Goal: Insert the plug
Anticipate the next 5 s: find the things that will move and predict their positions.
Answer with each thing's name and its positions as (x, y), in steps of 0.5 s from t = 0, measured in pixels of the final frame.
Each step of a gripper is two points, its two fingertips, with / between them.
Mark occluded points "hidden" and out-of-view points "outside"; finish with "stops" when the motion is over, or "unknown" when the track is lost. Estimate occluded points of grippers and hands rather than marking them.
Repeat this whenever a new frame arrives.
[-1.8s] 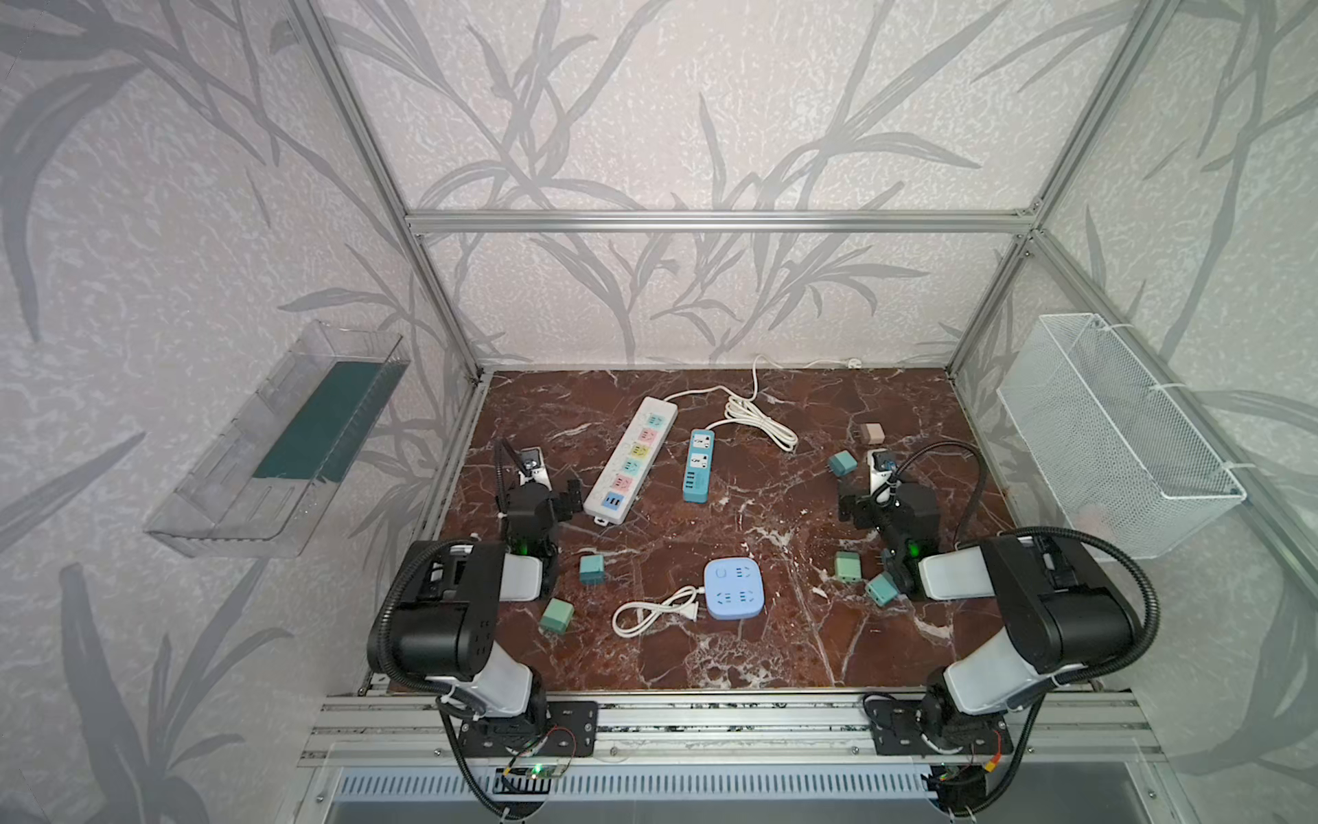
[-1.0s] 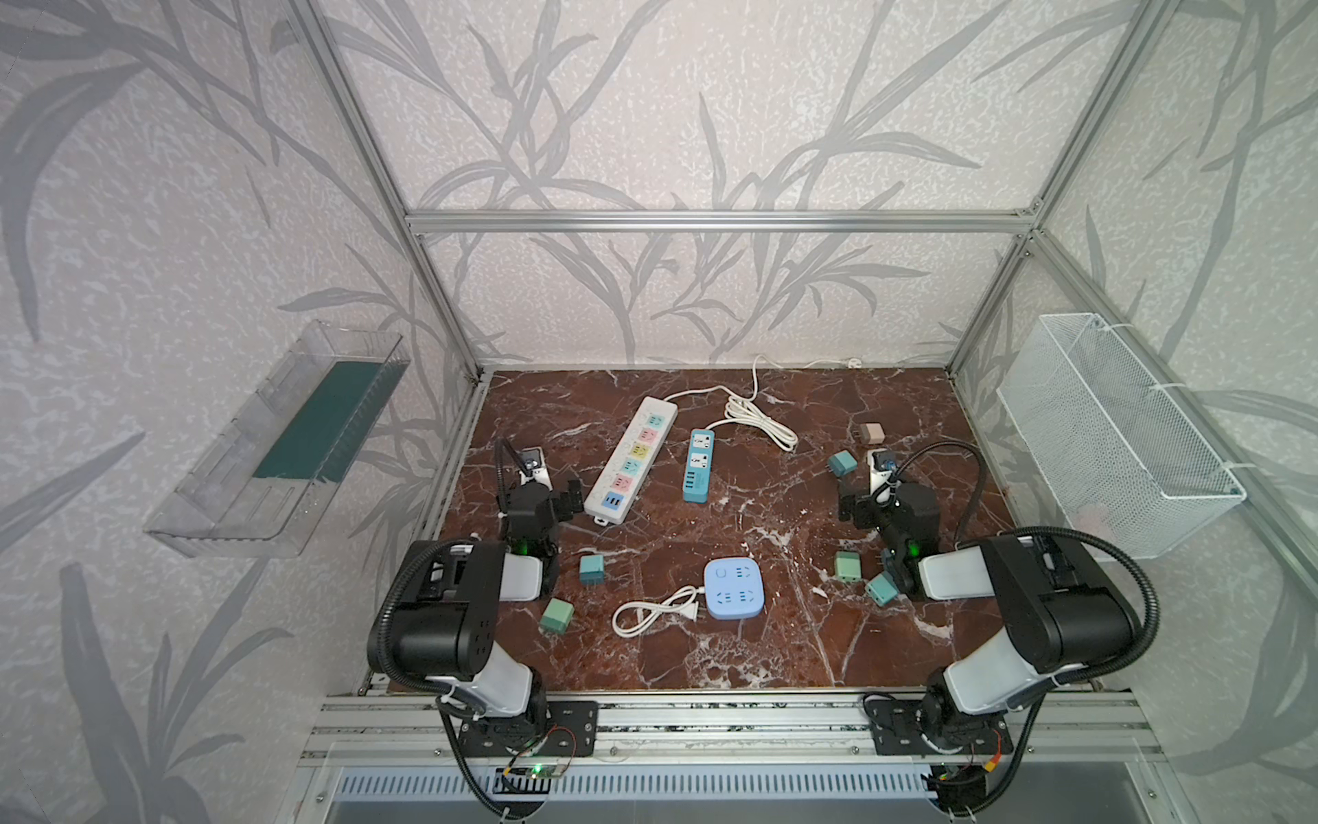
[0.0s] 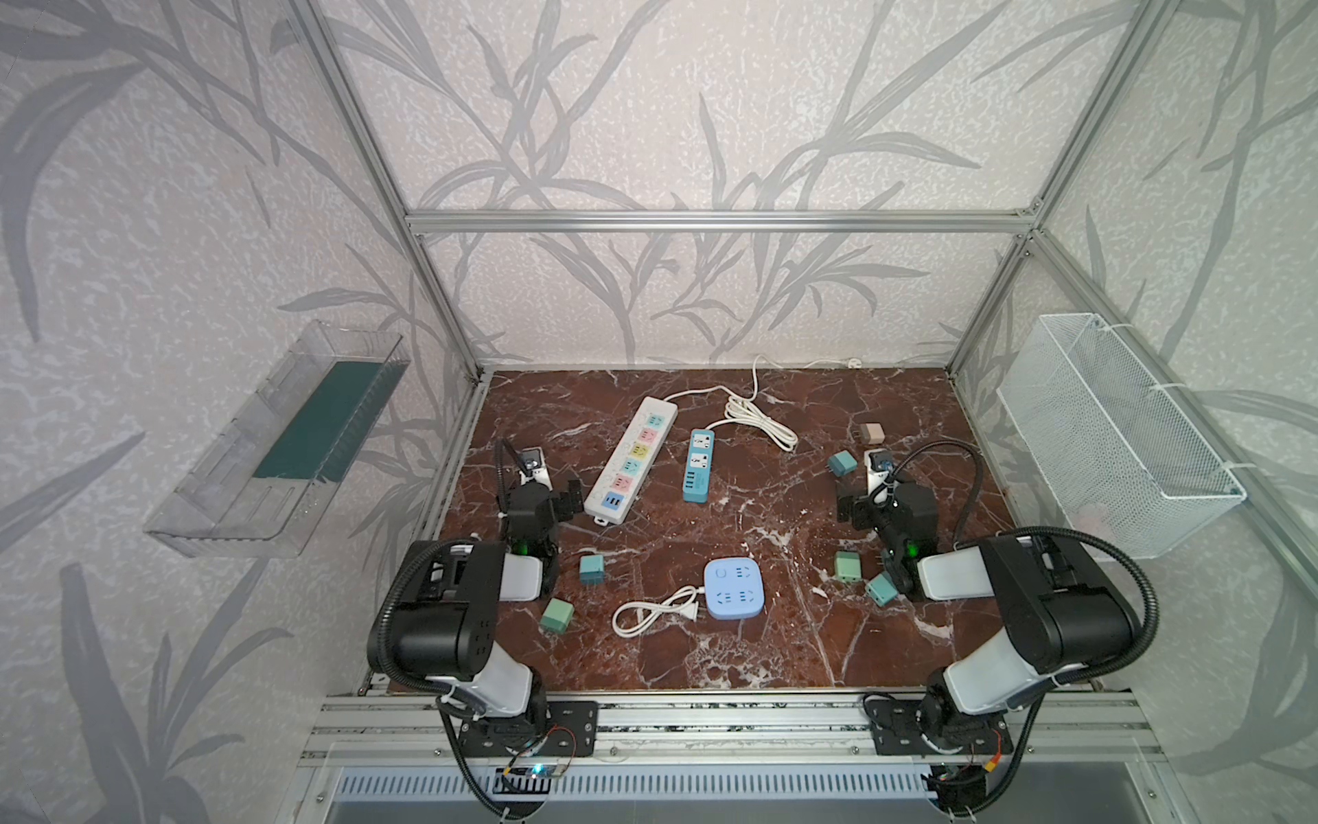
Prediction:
blue square power strip: (733, 587) (733, 587) (733, 587) (733, 587) (727, 574) (725, 566) (738, 563) (756, 556) stops
robot's left gripper: (517, 481)/(567, 474) (513, 459)/(566, 452) (513, 451)/(543, 423) (615, 519)/(643, 503) (637, 541)/(666, 528) (676, 559)/(705, 553) (707, 575)/(738, 573) (733, 552)/(764, 550) (706, 513)/(742, 514) (698, 528)/(734, 528) (700, 533)/(735, 532)
robot's right gripper: (838, 483)/(886, 475) (852, 394)/(907, 393) (801, 491)/(838, 490) (748, 632)/(793, 602) (749, 608)/(798, 583) (786, 540)/(838, 531) (835, 561)/(885, 563) (832, 558)/(872, 563) (831, 561)/(866, 567) (831, 571)/(853, 575) (819, 568)/(840, 568)

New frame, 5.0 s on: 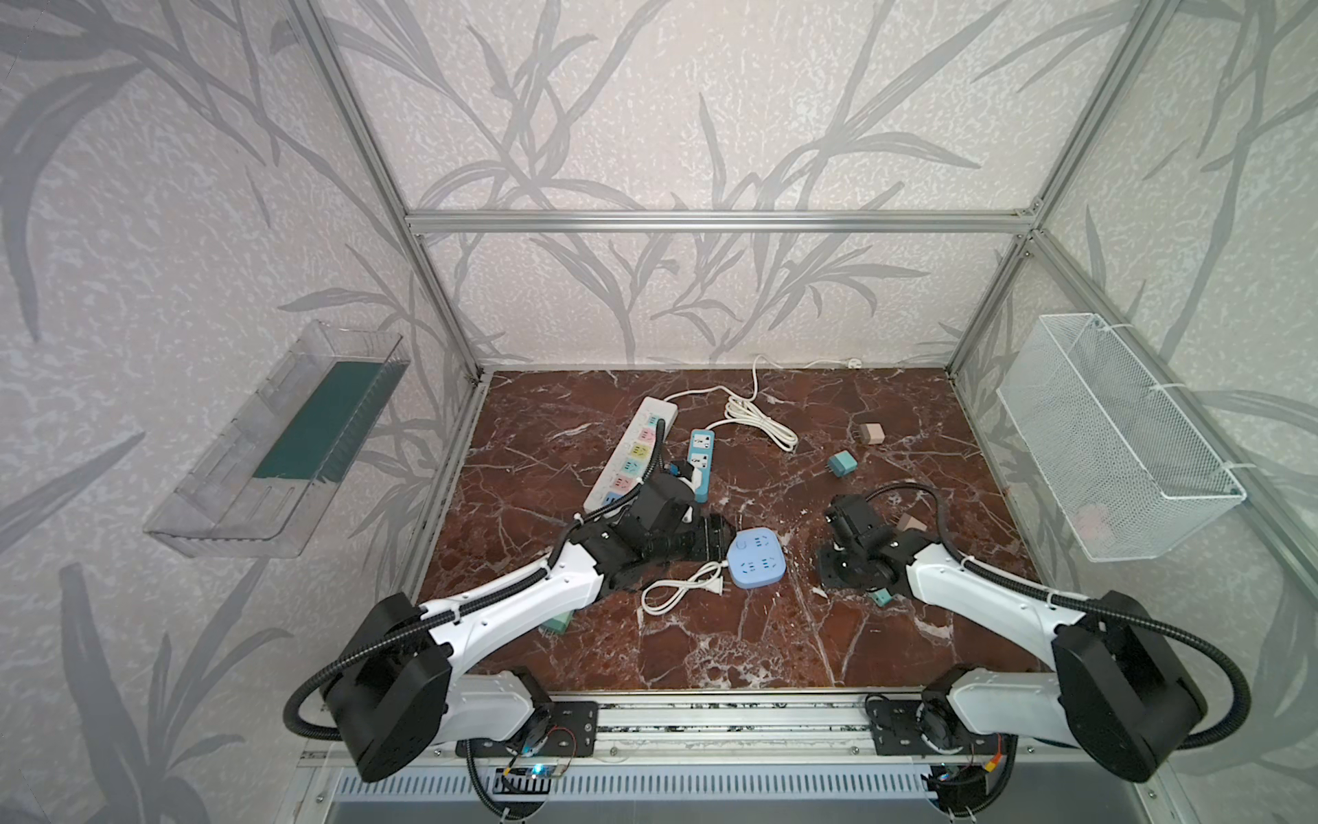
green cube plug: hidden hidden (818, 542) (817, 541) (816, 540) hidden hidden hidden (816, 503) (789, 509) (793, 515)
robot's left gripper: (700, 533)/(735, 532) (709, 536)/(742, 536) (727, 514)/(760, 514) (752, 487)/(781, 488) (786, 490)/(815, 505) (801, 525)/(827, 550) (805, 535)/(823, 553) (802, 541)/(815, 555) (806, 500)/(822, 515) (784, 506)/(800, 523) (790, 516)/(804, 534)
robot's right gripper: (819, 568)/(840, 568) (790, 566)/(829, 562) (818, 556)/(859, 561) (826, 529)/(863, 538) (855, 522)/(888, 534) (864, 524)/(900, 540) (866, 528)/(901, 543) (866, 529)/(901, 544) (861, 535)/(890, 546) (826, 516)/(851, 516) (790, 517)/(811, 513)

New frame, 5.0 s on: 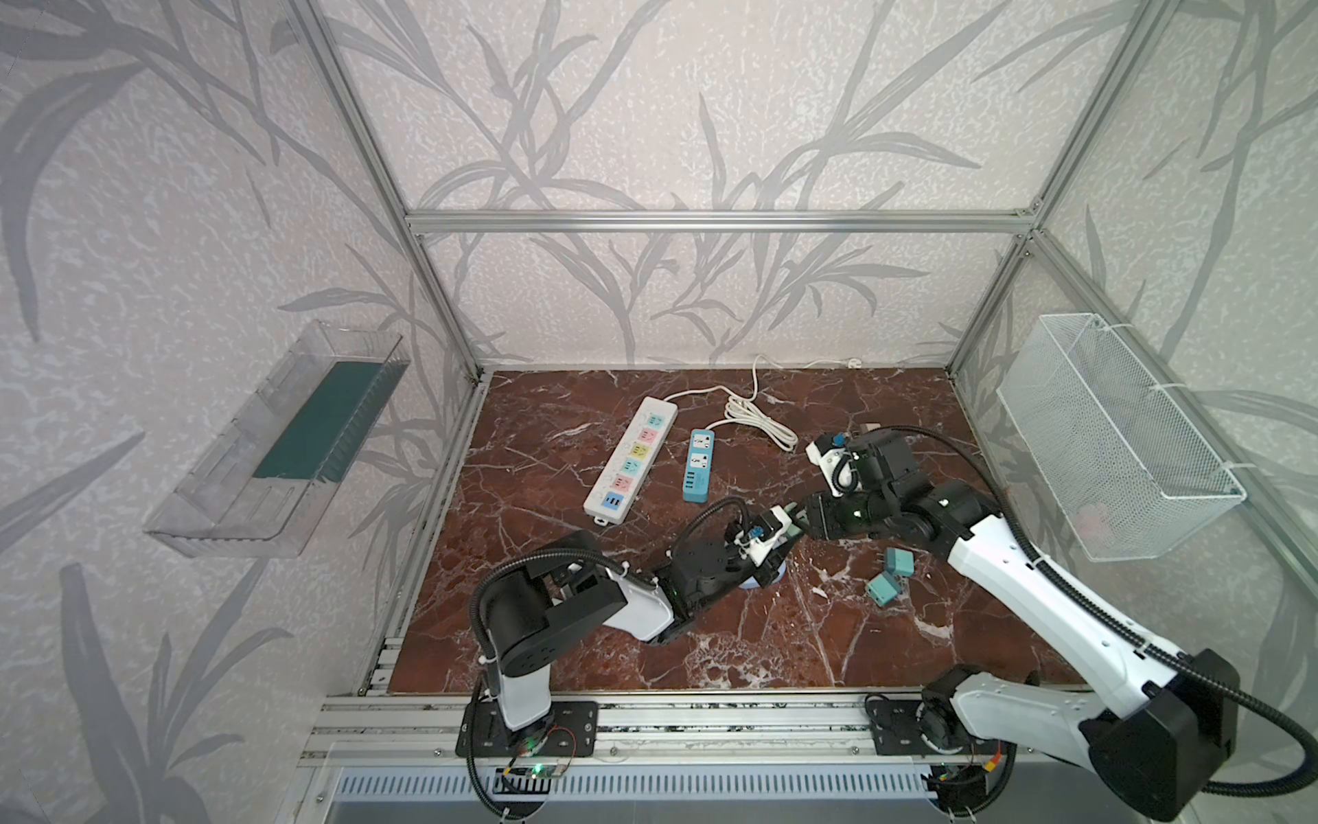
blue square power strip: (756, 556) (756, 556) (756, 556) (756, 556) (756, 556) (756, 556) (755, 552) (754, 547) (754, 542) (772, 521) (772, 521)
robot's left gripper: (790, 516)/(804, 534) (793, 522)/(806, 541) (742, 510)/(775, 538) (667, 487)/(702, 487) (661, 518)/(693, 518) stops
robot's right gripper: (790, 517)/(811, 513) (789, 525)/(802, 522) (792, 526)/(805, 522) (767, 520)/(781, 517) (759, 526)/(772, 524) (757, 530)/(770, 528) (754, 529)/(768, 527) (751, 530)/(765, 527) (754, 519)/(767, 516) (765, 499)/(778, 494) (774, 491)/(805, 482)

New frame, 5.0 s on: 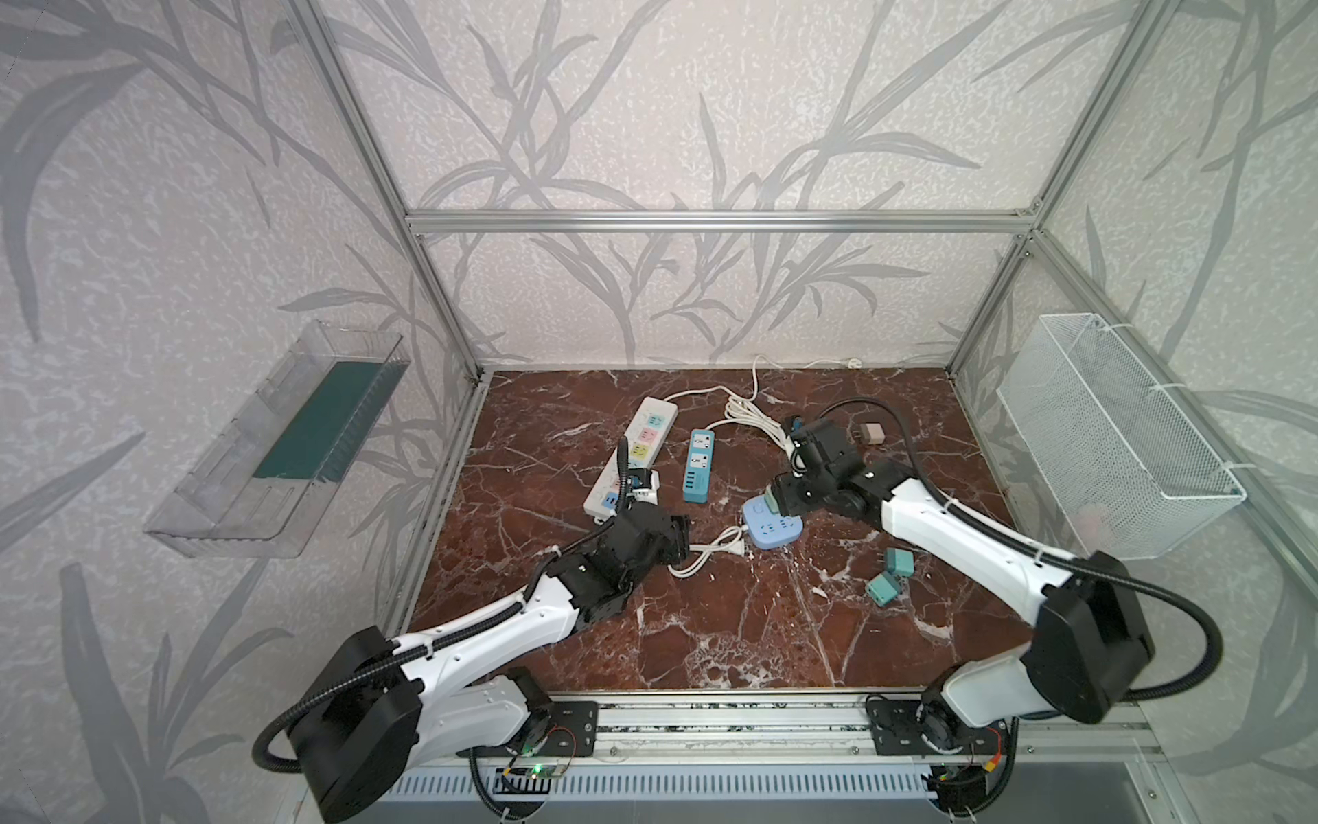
teal cube plug: (881, 589) (881, 589) (881, 589) hidden hidden hidden hidden hidden hidden hidden (787, 569)
robot's left gripper: (654, 518)/(687, 518) (657, 527)/(688, 523) (663, 540)/(691, 535) (670, 531)/(700, 528) (680, 494)/(712, 493) (674, 470)/(707, 470) (664, 468)/(696, 468) (673, 465)/(699, 463) (673, 456)/(698, 455) (686, 456)/(709, 456) (764, 495)/(782, 502)
robot's right gripper: (774, 491)/(805, 482) (827, 516)/(864, 516) (870, 565)/(917, 586) (864, 578)/(900, 602) (866, 580)/(898, 603) (870, 579)/(890, 592) (794, 572)/(816, 570) (754, 597)/(776, 586) (774, 599)/(807, 586) (806, 570)/(839, 568) (845, 552)/(880, 559)

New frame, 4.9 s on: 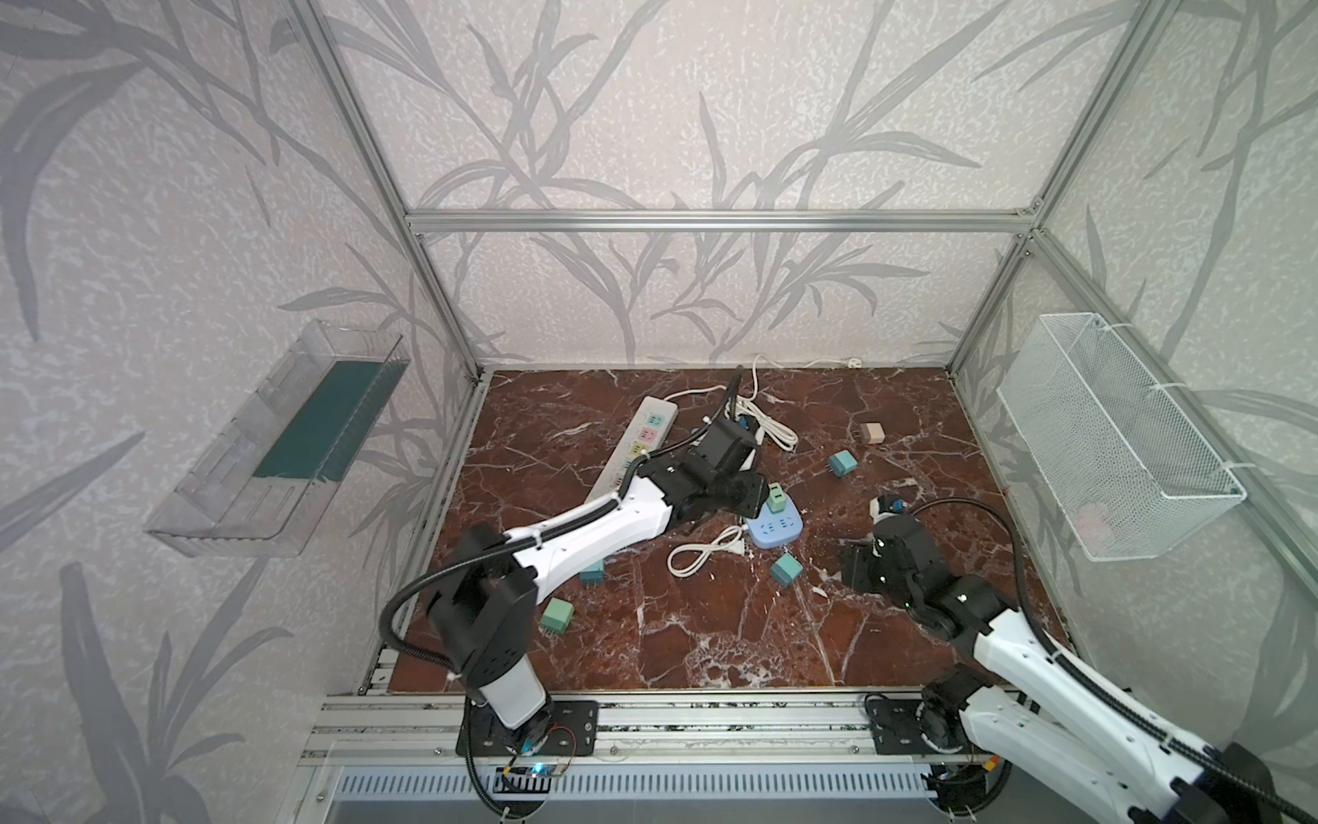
teal cube plug: (787, 569) hidden hidden hidden hidden (793, 540) (808, 547) (810, 557) (813, 562) (812, 564) hidden
robot's left gripper: (747, 487)/(767, 493) (781, 544)/(803, 561) (774, 557)/(801, 584) (773, 563)/(792, 582) (765, 566)/(779, 580) (786, 533)/(801, 547) (811, 544)/(824, 562) (811, 548)/(823, 566) (813, 549)/(826, 569) (813, 549)/(826, 569) (760, 530)/(793, 563)
robot's right gripper: (839, 553)/(870, 557) (862, 546)/(905, 560) (857, 551)/(899, 564) (862, 558)/(900, 570) (855, 546)/(889, 555) (835, 503)/(859, 505) (807, 524)/(831, 519) (803, 545)/(823, 539) (809, 553)/(827, 548) (807, 556)/(820, 552) (808, 540)/(820, 538)

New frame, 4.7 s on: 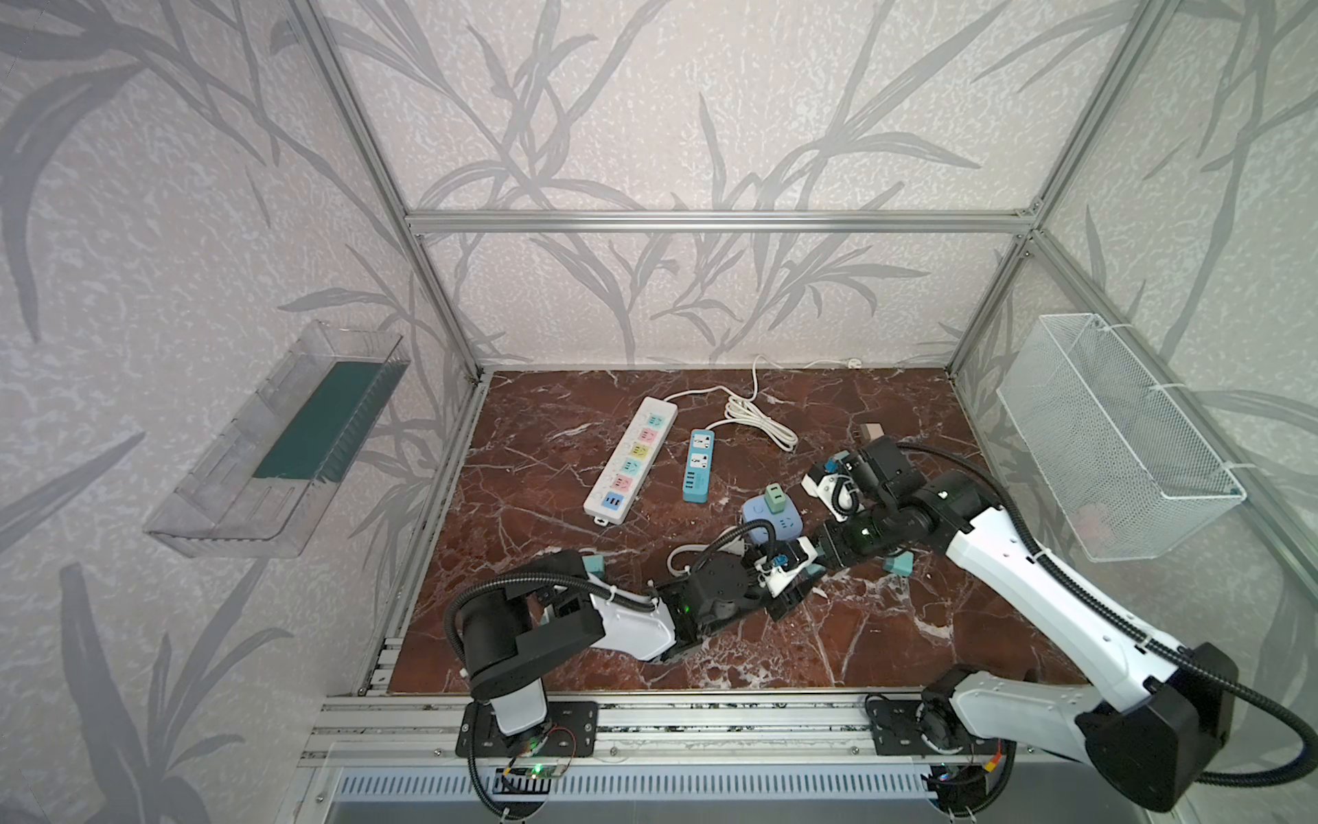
robot's left gripper: (808, 546)/(825, 572) (721, 512)/(762, 534) (615, 468)/(656, 460) (613, 452)/(652, 442) (626, 461)/(661, 449) stops
robot's right gripper: (806, 557)/(818, 553) (800, 523)/(812, 521) (768, 512)/(780, 510) stops

